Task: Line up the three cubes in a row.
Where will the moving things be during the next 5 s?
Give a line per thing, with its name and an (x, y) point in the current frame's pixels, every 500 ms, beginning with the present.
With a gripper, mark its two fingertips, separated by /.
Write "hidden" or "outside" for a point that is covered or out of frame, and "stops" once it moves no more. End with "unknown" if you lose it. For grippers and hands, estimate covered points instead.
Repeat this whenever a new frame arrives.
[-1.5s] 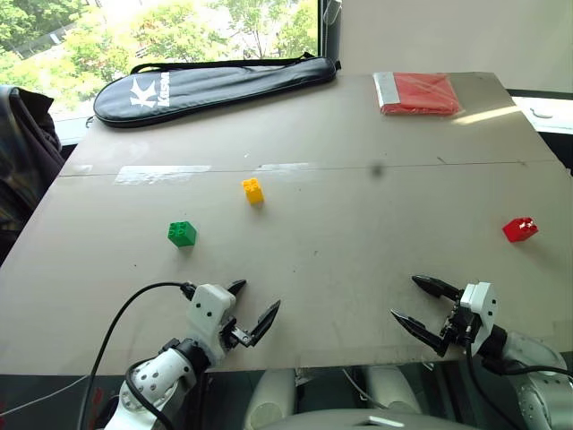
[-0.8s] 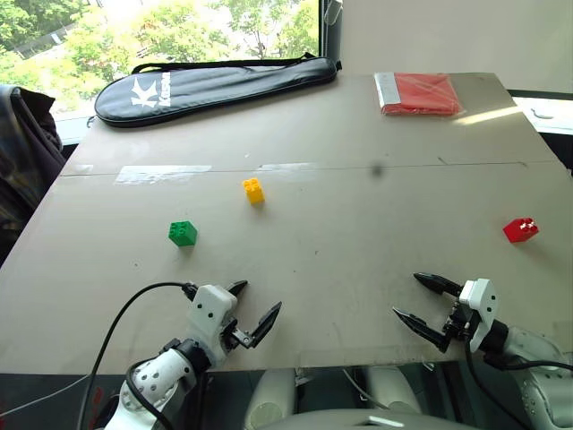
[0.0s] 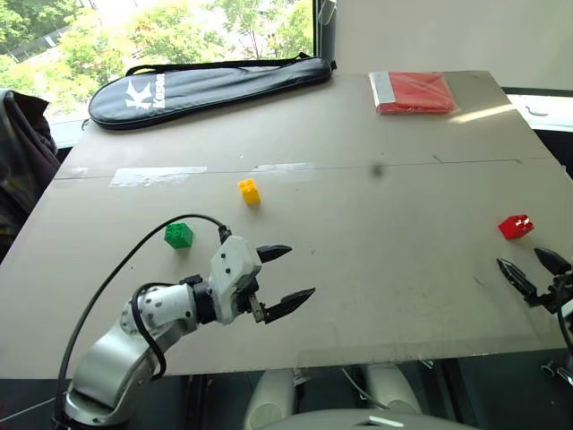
red cube: (516, 227) (505, 229) (494, 230) (459, 234) (391, 238) (383, 239) (390, 239) stops
left gripper: (293, 248)/(316, 288) (301, 243)/(323, 286) (310, 238)/(330, 283) (316, 236)/(336, 284) (309, 242)/(328, 289) (304, 242)/(322, 288) (297, 240)/(316, 284) (285, 234)/(307, 273) (219, 224)/(259, 242) (154, 249)/(203, 250) (159, 243)/(199, 241)
right gripper: (534, 248)/(497, 259) (518, 239)/(486, 249) (501, 230)/(475, 239) (462, 224)/(441, 234) (396, 229)/(374, 238) (389, 230)/(367, 239) (397, 230)/(372, 240) (404, 228)/(371, 245) (406, 218)/(385, 251) (413, 228)/(406, 276) (436, 230)/(432, 280)

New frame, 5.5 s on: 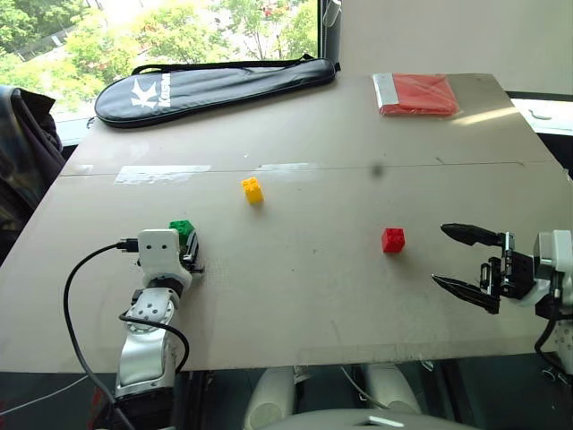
green cube: (182, 233) (238, 221) (322, 231) (352, 238) (357, 236) (356, 239) (356, 239) (358, 240) stops
left gripper: (170, 233)/(194, 229) (234, 219)/(252, 224) (326, 224)/(329, 241) (354, 232)/(357, 249) (359, 229)/(363, 247) (360, 228)/(362, 262) (340, 179)/(345, 220) (261, 156)/(292, 177) (220, 181)/(255, 184) (238, 181)/(267, 184) (256, 182)/(278, 184)
right gripper: (440, 227)/(432, 275) (441, 225)/(432, 272) (446, 235)/(436, 281) (459, 242)/(443, 284) (460, 239)/(443, 280) (460, 240)/(442, 281) (452, 236)/(436, 278) (444, 215)/(428, 255) stops

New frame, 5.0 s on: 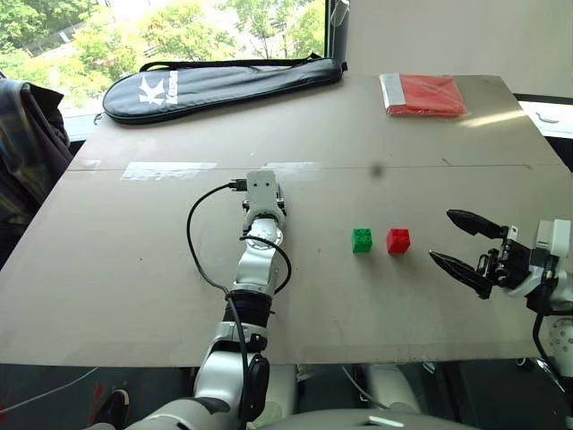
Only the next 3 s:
left gripper: (256, 182)/(278, 184) (294, 203)/(308, 212) (323, 226)/(329, 243) (327, 232)/(331, 250) (326, 229)/(330, 253) (305, 223)/(309, 259) (273, 222)/(279, 260)
right gripper: (446, 211)/(429, 251) (445, 211)/(428, 251) (443, 217)/(427, 257) (442, 227)/(427, 268) (442, 232)/(428, 273) (443, 235)/(429, 276) (445, 241)/(431, 280)

